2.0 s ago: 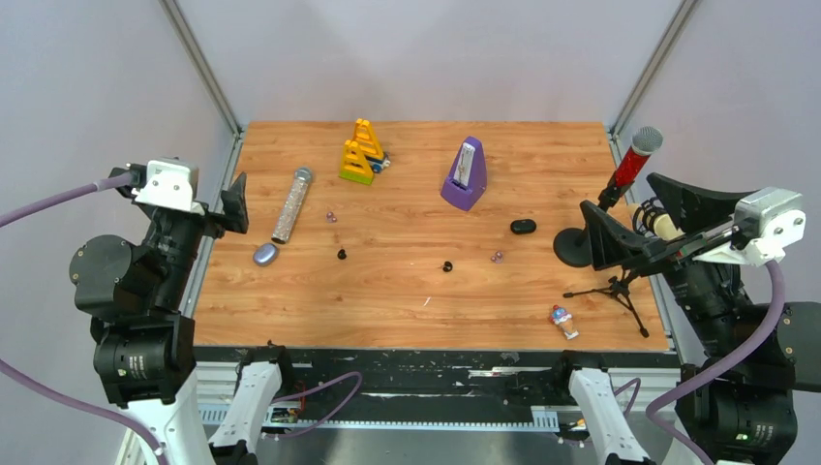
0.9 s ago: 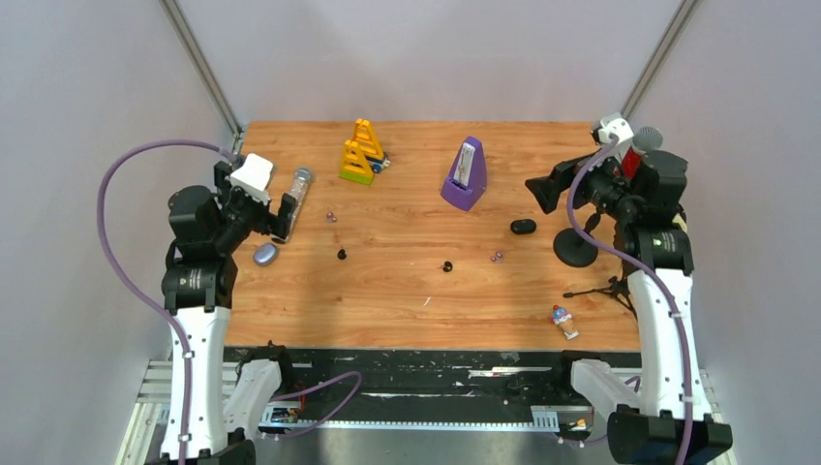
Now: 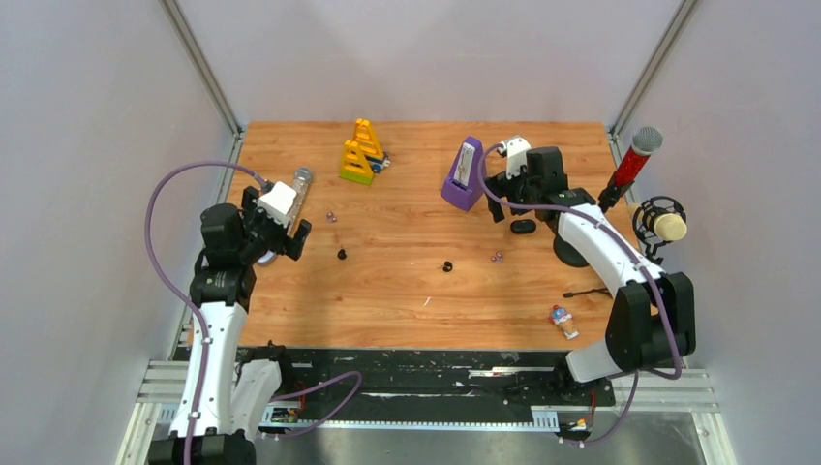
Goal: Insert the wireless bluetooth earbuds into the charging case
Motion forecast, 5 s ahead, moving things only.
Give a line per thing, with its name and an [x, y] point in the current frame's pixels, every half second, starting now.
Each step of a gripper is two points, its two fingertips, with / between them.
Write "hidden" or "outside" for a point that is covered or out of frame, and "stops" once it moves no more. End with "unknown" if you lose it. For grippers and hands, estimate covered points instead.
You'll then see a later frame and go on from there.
black charging case: [523, 226] [523, 226] [523, 226] [523, 226] [523, 226] [523, 226] [523, 226] [520, 222] [510, 224] [490, 235] [466, 247]
robot's left gripper: [276, 208]/[308, 228] [276, 210]/[308, 230] [276, 210]/[308, 230] [276, 210]/[308, 230] [276, 209]/[308, 230] [275, 209]/[308, 229] [276, 209]/[309, 229] [280, 209]/[312, 230] [286, 190]/[316, 212] [323, 146]/[349, 172] [364, 157]/[386, 181]
robot's right gripper: [491, 208]/[524, 193] [499, 228]/[532, 216] [505, 232]/[537, 222] [507, 233]/[539, 224] [512, 233]/[543, 226] [512, 234]/[541, 228] [515, 232]/[539, 227] [508, 228]/[531, 221] [498, 216]/[522, 200] [471, 226]/[492, 199] [452, 235]/[469, 203]

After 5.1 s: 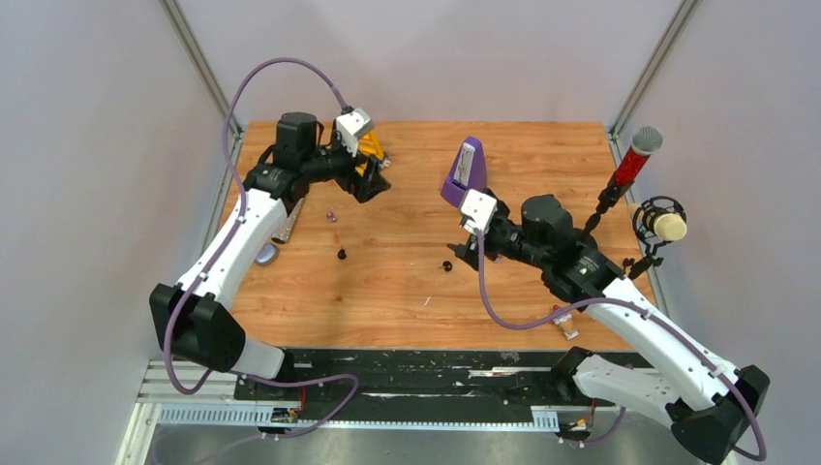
black charging case: [459, 250] [475, 238] [488, 237] [486, 236] [486, 237] [486, 238] [472, 233] [454, 226] [435, 250] stops
robot's left gripper: [370, 162]/[391, 185] [368, 175]/[389, 199] [360, 187]/[381, 212] [359, 190]/[380, 215] [360, 190]/[381, 215] [359, 188]/[381, 213] [358, 187]/[380, 212] [382, 185]/[388, 224] [417, 229]/[401, 265] [428, 248]/[414, 273] [430, 258]/[422, 273]
robot's right gripper: [448, 245]/[463, 212] [474, 229]/[496, 204] [484, 235]/[503, 217] [481, 239]/[498, 223] [481, 246]/[497, 231] [482, 247]/[494, 236] [483, 246]/[492, 238] [456, 236]/[462, 227] [438, 266]/[440, 258] [434, 271]/[435, 265] [433, 273]/[434, 268]

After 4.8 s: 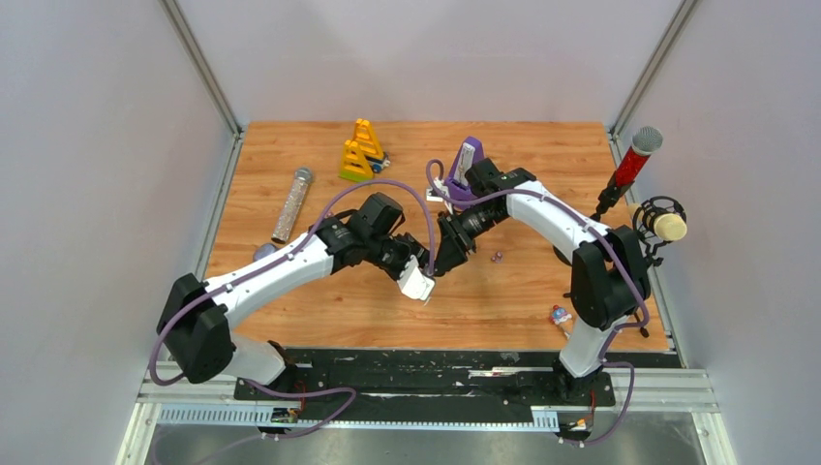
black charging case: [432, 256] [433, 252] [433, 248] [443, 245] [448, 249] [448, 250] [445, 249] [444, 251] [442, 255] [441, 257] [444, 263]
robot's left gripper: [429, 258]/[420, 272] [430, 260]/[426, 269] [427, 265]/[424, 274] [440, 248]/[440, 258] [446, 255]/[444, 264] [446, 257]/[445, 265] [444, 257]/[443, 264] [444, 257]/[443, 265] [446, 249]/[442, 274] [441, 244]/[437, 276] [440, 243]/[439, 268]
robot's right gripper: [433, 273]/[435, 267] [434, 274]/[435, 269] [451, 262]/[456, 242] [452, 269]/[460, 234] [446, 260]/[451, 237] [447, 262]/[450, 241] [446, 265]/[449, 245] [445, 262]/[447, 249] [445, 261]/[446, 252] [447, 264]/[448, 254] [446, 271]/[446, 262]

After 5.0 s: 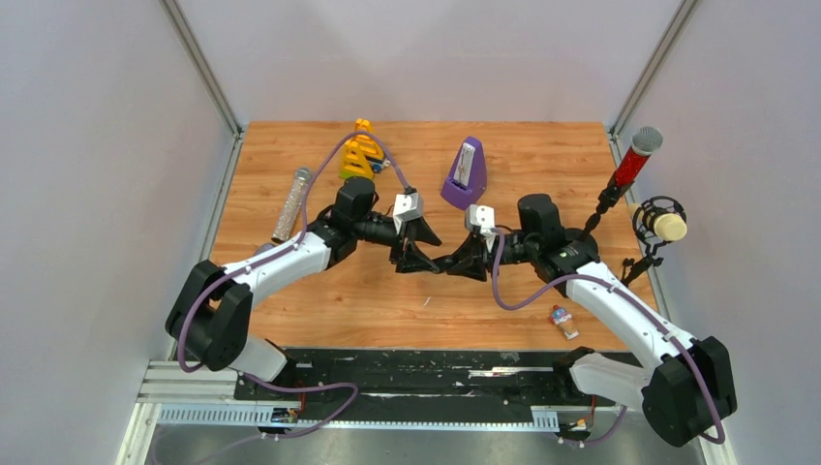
robot's left gripper: [440, 244]/[439, 268] [434, 244]/[434, 258] [421, 215]/[426, 243] [433, 226]/[434, 258] [443, 240]/[443, 271] [443, 242]/[443, 271] [438, 234]/[439, 262] [440, 234]/[440, 263] [439, 233]/[438, 260] [443, 249]/[441, 265] [443, 254]/[442, 262]

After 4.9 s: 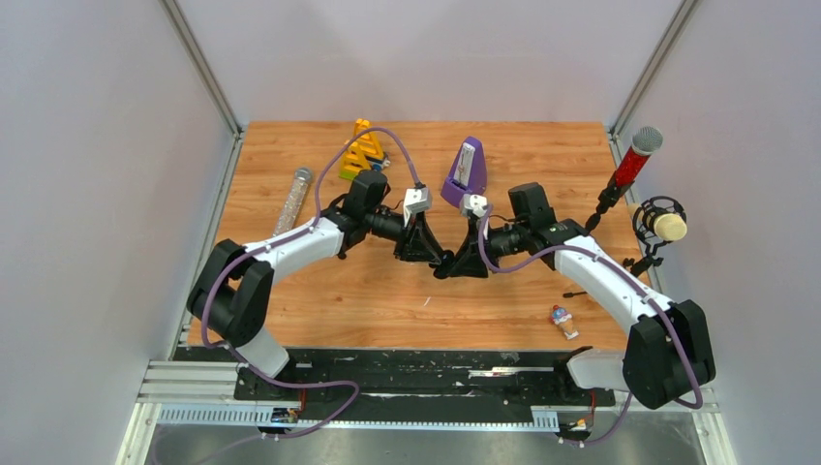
black charging case: [443, 265] [443, 265] [443, 265] [441, 264] [417, 242] [384, 234] hidden hidden hidden hidden hidden
robot's left gripper: [442, 253]/[441, 262] [443, 253]/[442, 263] [443, 260]/[443, 260] [442, 259]/[442, 259] [416, 233]/[416, 233] [379, 227]/[379, 227] [366, 214]/[366, 214] stops
robot's right gripper: [449, 273]/[449, 265] [449, 273]/[449, 265] [449, 274]/[449, 266] [449, 281]/[451, 257] [457, 256]/[466, 235] [448, 258]/[461, 250] [445, 258]/[452, 255] [448, 258]/[454, 255] [444, 261]/[448, 259] [451, 259]/[457, 256] [454, 262]/[459, 261]

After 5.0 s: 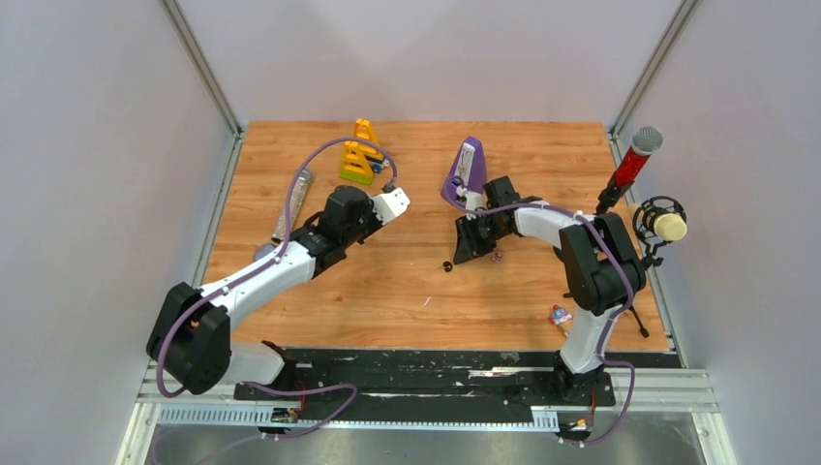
robot's right gripper: [454, 262]/[460, 260] [449, 267]/[453, 265] [445, 266]/[450, 264] [436, 268]/[444, 265] [445, 264]/[451, 262] [446, 263]/[450, 262] [442, 263]/[447, 262] [440, 265]/[443, 264] [435, 270]/[439, 268] stops

